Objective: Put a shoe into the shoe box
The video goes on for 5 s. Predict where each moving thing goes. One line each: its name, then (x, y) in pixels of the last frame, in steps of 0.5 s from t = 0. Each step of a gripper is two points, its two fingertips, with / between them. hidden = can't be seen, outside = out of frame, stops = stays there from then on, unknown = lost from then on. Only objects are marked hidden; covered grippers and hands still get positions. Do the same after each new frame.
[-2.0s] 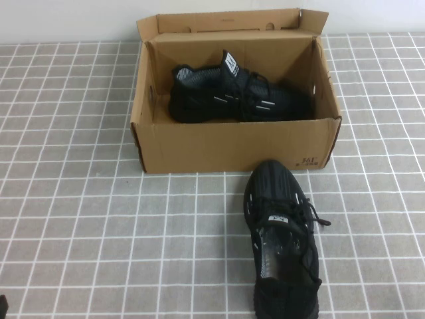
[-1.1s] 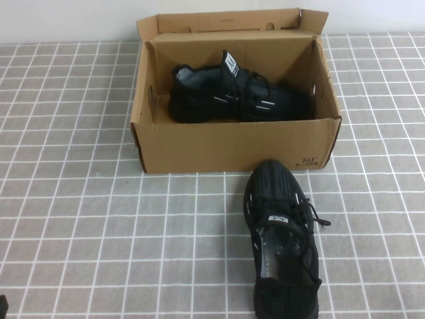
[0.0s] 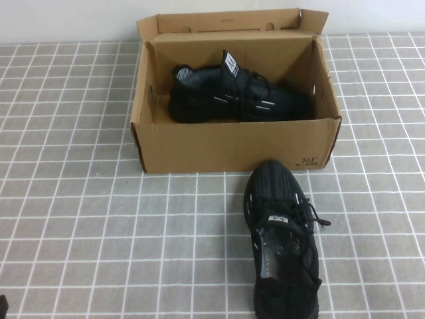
black sneaker: (282, 243) (282, 243) (282, 243) (282, 243) (282, 243) (282, 243) (282, 243) (283, 243) (284, 244) (284, 232) (283, 220)
robot's right gripper: outside outside outside (325, 255)/(325, 255) (279, 269)/(282, 266) (265, 249)/(285, 219) (271, 248)/(285, 216) (270, 237)/(278, 215) (281, 225)/(281, 224) (322, 190)/(322, 189) (289, 156)/(290, 155)

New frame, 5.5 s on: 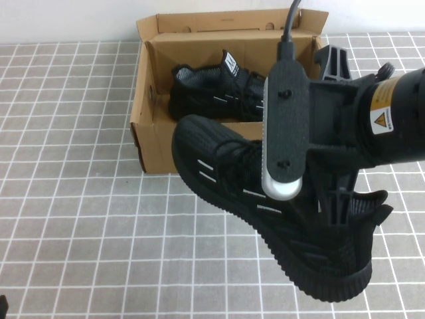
black sneaker: (282, 209) (278, 221) (276, 223) (276, 227) (277, 230) (278, 231) (278, 231) (279, 232) (280, 232) (287, 227) (276, 229)
robot's left gripper: outside outside outside (97, 234)/(97, 234) (130, 166)/(130, 166) (168, 181)/(169, 200) (190, 162)/(189, 218) (210, 160)/(207, 215) (213, 163)/(209, 216) (228, 175)/(223, 229) (226, 184)/(221, 236)
robot's right gripper: (267, 154)/(267, 153) (261, 165)/(261, 164) (258, 168)/(258, 167) (256, 172)/(257, 171) (258, 177)/(258, 176) (258, 177)/(259, 176) (259, 177)/(259, 176) (259, 177)/(259, 176) (259, 177)/(259, 176) (259, 175)/(259, 174) (254, 178)/(255, 177)

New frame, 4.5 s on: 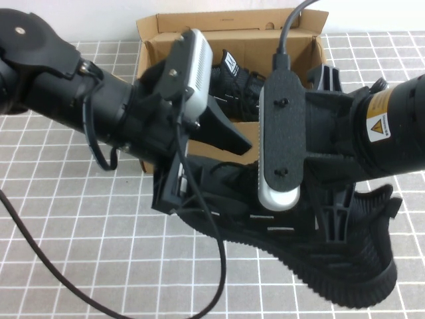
black sneaker: (287, 227) (276, 229) (282, 224) (284, 219) (280, 214) (274, 206) (254, 154) (242, 69) (236, 84) (243, 90) (245, 98)
robot's left gripper: (228, 175)/(223, 229) (226, 184)/(221, 236) (231, 186)/(227, 236) (242, 203)/(237, 241) (239, 215)/(238, 221) (233, 219)/(233, 221) (225, 167)/(225, 169) (219, 73)/(220, 75) (222, 94)/(222, 96) (225, 89)/(226, 90) (228, 117)/(228, 118)
robot's right gripper: (259, 175)/(259, 174) (254, 178)/(255, 177) (253, 176)/(253, 175) (254, 174)/(255, 173) (254, 177)/(254, 176) (271, 176)/(277, 136) (359, 153)/(361, 149) (424, 147)/(424, 147) outside outside outside

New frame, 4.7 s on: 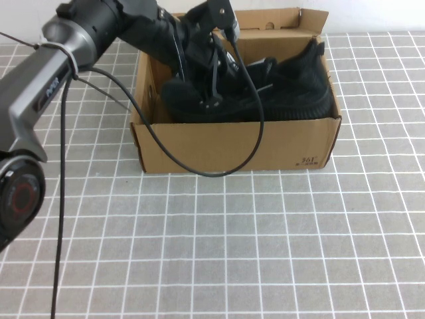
black sneaker: (248, 90) (243, 103) (238, 115) (239, 120) stops
robot's left gripper: (230, 99)/(230, 100) (228, 123)/(229, 124) (228, 123)/(229, 132) (225, 51)/(231, 80) (195, 6)/(196, 7) outside outside outside outside (2, 313)/(2, 313) (4, 316)/(4, 316)

